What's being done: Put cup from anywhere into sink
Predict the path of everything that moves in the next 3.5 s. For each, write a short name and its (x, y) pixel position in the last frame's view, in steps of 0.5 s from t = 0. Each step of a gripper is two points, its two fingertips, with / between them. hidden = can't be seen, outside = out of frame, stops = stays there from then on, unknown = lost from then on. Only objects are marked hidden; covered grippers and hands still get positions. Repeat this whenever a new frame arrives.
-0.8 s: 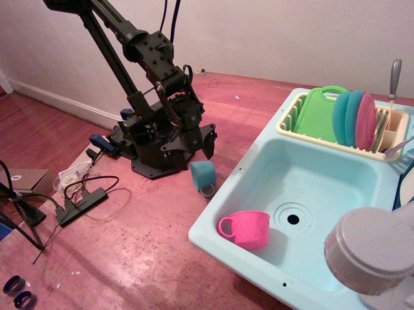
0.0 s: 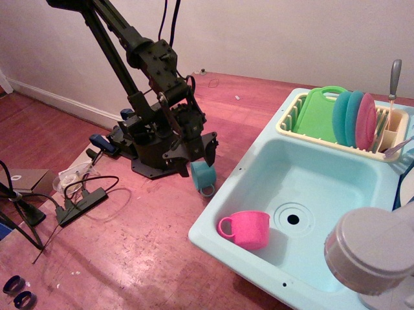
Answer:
teal plastic cup: (204, 177) (193, 183) (191, 182) (200, 170) (209, 158) (228, 145) (287, 174) (291, 200)
black robot gripper: (186, 177)/(210, 166) (191, 182)/(211, 174) (198, 180)/(213, 174) (206, 167)/(216, 162) (214, 153)/(219, 151) (234, 141)/(239, 139) (295, 171)/(301, 169) (302, 196)/(308, 194)

